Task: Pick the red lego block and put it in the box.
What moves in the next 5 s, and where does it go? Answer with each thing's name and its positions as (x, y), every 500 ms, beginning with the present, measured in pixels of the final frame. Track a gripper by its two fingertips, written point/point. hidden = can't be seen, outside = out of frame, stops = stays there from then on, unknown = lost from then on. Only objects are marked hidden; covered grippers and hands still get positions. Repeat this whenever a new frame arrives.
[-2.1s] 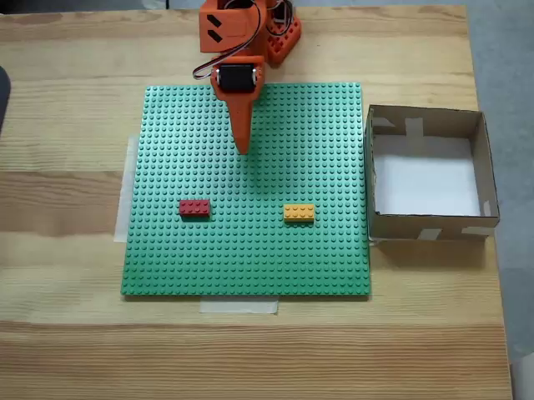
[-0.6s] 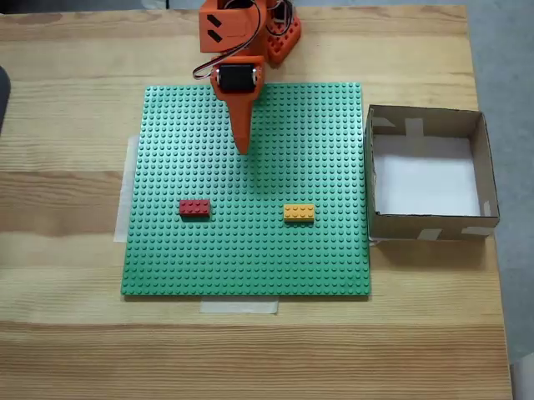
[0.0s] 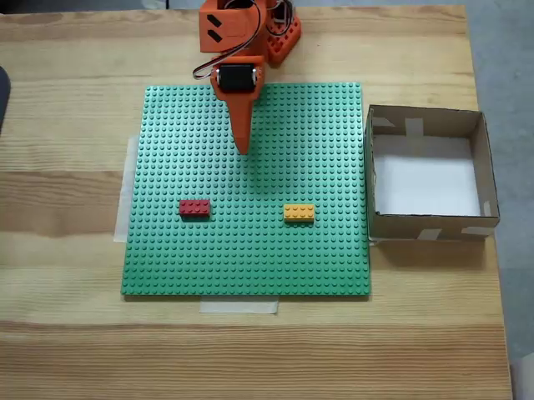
orange gripper: (243, 153)/(243, 151) (243, 153)/(243, 151) (243, 153)/(243, 151) (243, 153)/(243, 151) (243, 153)/(243, 151) (242, 153)/(242, 151) (240, 151)/(240, 149) (237, 145)/(237, 143) (230, 141)/(231, 138) (210, 140)/(211, 138) (195, 159)/(196, 156)

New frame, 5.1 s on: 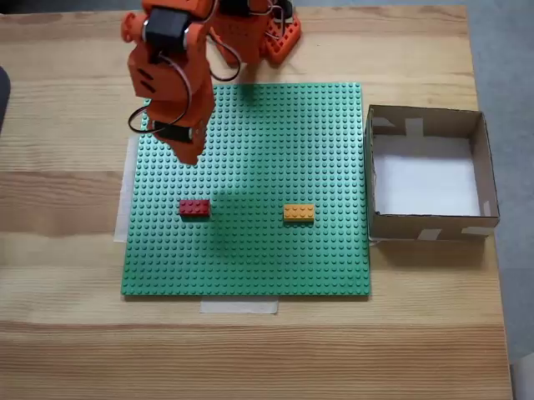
orange gripper: (192, 163)/(193, 160) (184, 181)/(188, 169) (176, 199)/(184, 178) (170, 214)/(181, 185) (174, 215)/(184, 187) (179, 218)/(188, 190) (184, 220)/(191, 194) (187, 221)/(194, 197) (188, 219)/(194, 197) (187, 214)/(192, 195) (186, 209)/(191, 193)

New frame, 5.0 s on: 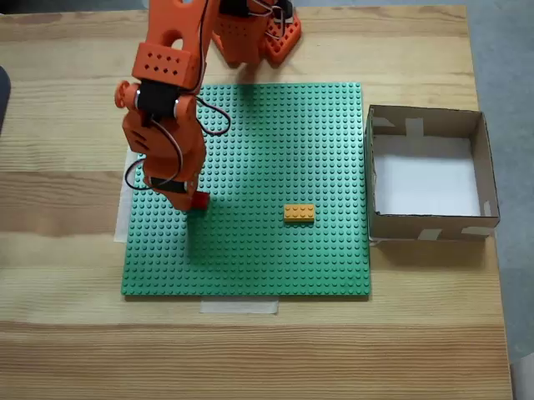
red lego block: (194, 199) (190, 185) (219, 173) (268, 171) (304, 182) (340, 193) (340, 193) (340, 193) (338, 191) (343, 171) (401, 116)
orange gripper: (186, 209)/(191, 193) (183, 196)/(187, 179) (213, 184)/(214, 168) (265, 174)/(264, 159) (305, 163)/(303, 153) (345, 152)/(343, 148) (342, 177)/(339, 166) (341, 199)/(336, 182) (343, 204)/(337, 186) (348, 180)/(342, 165) (408, 123)/(398, 111)

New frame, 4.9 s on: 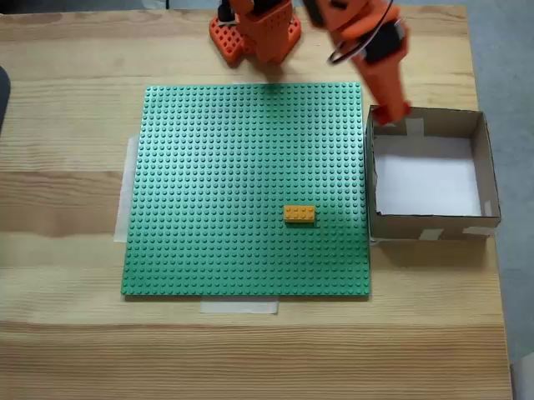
red lego block: (391, 112) (419, 139) (434, 171) (431, 185) stops
orange gripper: (398, 121)/(389, 108) (428, 147)/(416, 134) (448, 175)/(430, 158) (446, 158)/(420, 144) (368, 135)/(351, 128) (249, 135)/(249, 132) (244, 152)/(244, 150) stops

